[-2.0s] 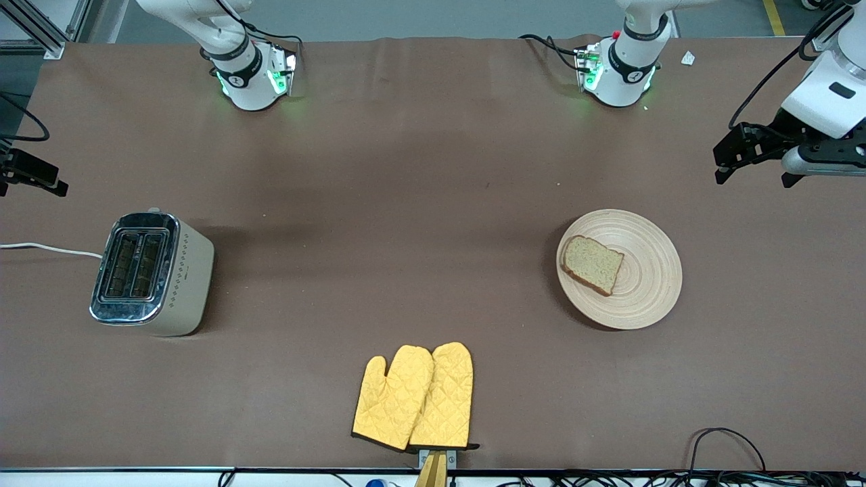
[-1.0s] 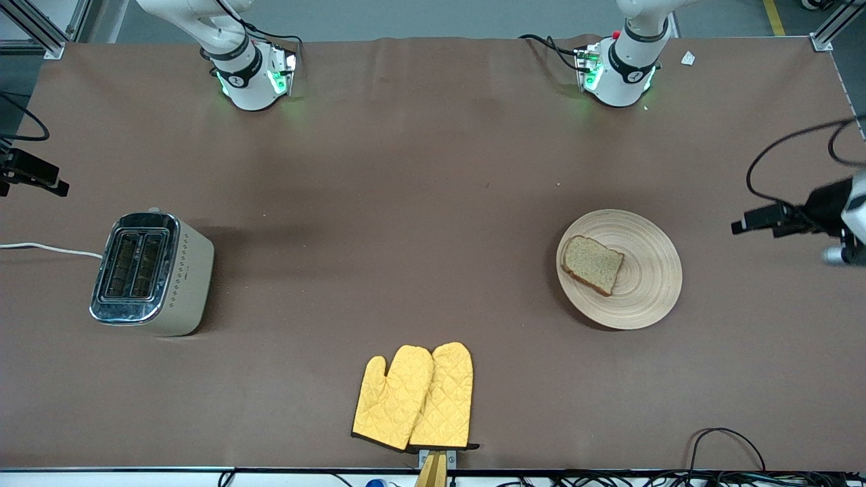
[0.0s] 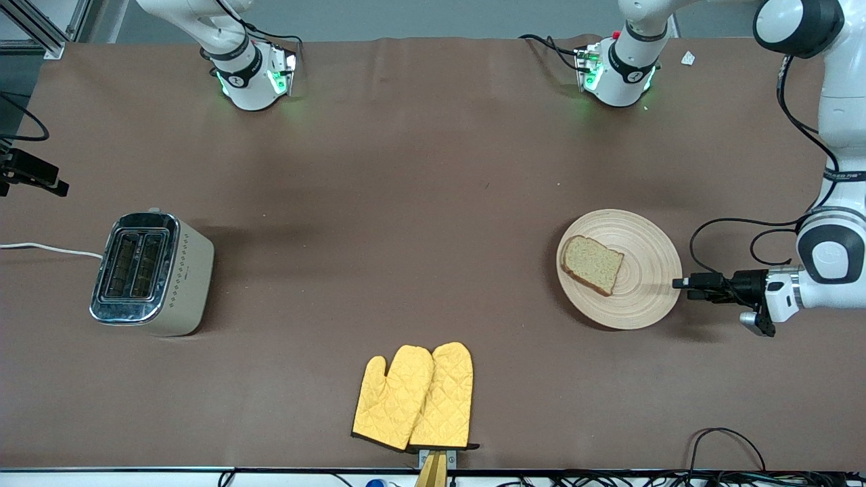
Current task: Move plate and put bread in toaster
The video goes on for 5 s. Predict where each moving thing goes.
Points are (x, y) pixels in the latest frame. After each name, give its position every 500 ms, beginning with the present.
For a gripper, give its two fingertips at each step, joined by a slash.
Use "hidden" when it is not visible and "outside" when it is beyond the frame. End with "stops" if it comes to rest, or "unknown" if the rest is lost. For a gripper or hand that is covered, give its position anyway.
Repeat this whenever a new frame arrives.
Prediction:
round wooden plate: (620, 269) (620, 269) (609, 268) (516, 276) (395, 274) (351, 260) (350, 263) stops
slice of bread: (593, 265) (592, 265) (580, 263) (488, 271) (368, 273) (327, 261) stops
robot's left gripper: (673, 285)/(686, 296) (663, 288)/(669, 294) (655, 291)/(656, 293) (564, 306)/(566, 308) (432, 292)/(434, 293) (388, 276)/(390, 277) (377, 277)/(389, 281) (435, 292)/(459, 302) (570, 311)/(593, 325) (658, 287)/(704, 313) (719, 209)/(783, 226)
robot's right gripper: (10, 191)/(65, 191) (9, 191)/(64, 191) (7, 191)/(63, 190) (27, 193)/(79, 191) (145, 253)/(189, 254) (204, 269)/(243, 272) (237, 268)/(274, 271) (261, 249)/(294, 258) (277, 249)/(300, 255) (284, 248)/(304, 253) (287, 247)/(304, 251)

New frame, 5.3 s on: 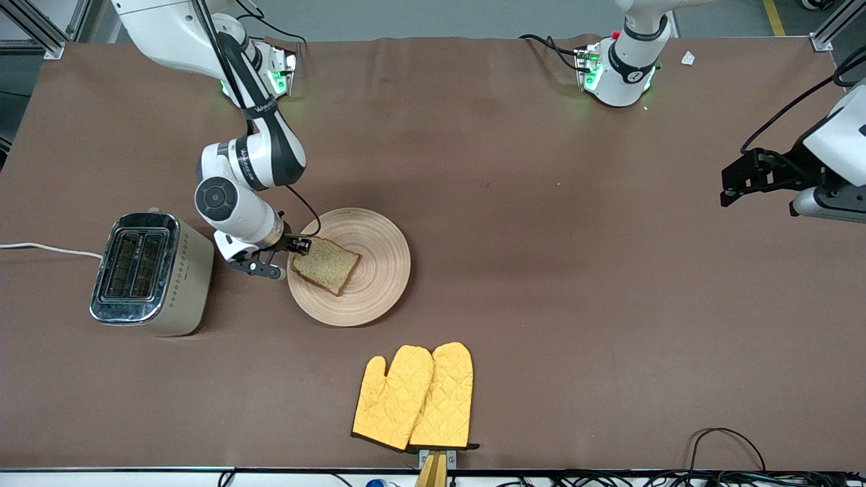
slice of bread: (326, 265) (326, 265) (326, 265) (326, 265) (323, 265) (292, 257) (231, 250) hidden (108, 253) stops
robot's left gripper: (725, 201)/(788, 210) (715, 181)/(774, 186) stops
robot's right gripper: (288, 248)/(304, 252) (290, 250)/(306, 253) (296, 250)/(307, 252) (297, 250)/(307, 252) (300, 251)/(302, 251) (281, 245)/(283, 245) (203, 227)/(205, 228) (125, 238)/(128, 239) (102, 247)/(105, 247) (88, 250)/(91, 250) (89, 247)/(92, 247)

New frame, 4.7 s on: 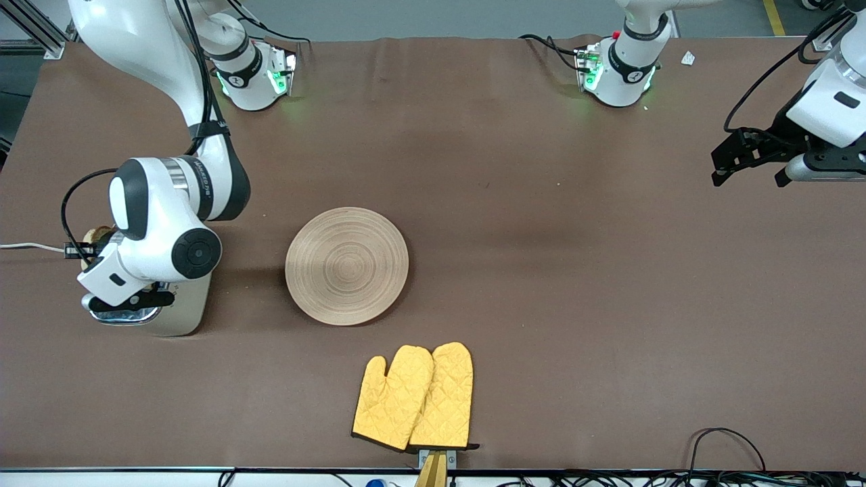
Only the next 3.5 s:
slice of bread: (101, 254) (106, 255) (111, 255) (114, 256) hidden (146, 265) stops
robot's right gripper: (88, 249)/(91, 249) (90, 246)/(93, 246) (92, 245)/(95, 246) (110, 252)/(113, 252) (125, 254)/(157, 256) (87, 222)/(146, 232) (37, 172)/(92, 180) (27, 172)/(81, 180)

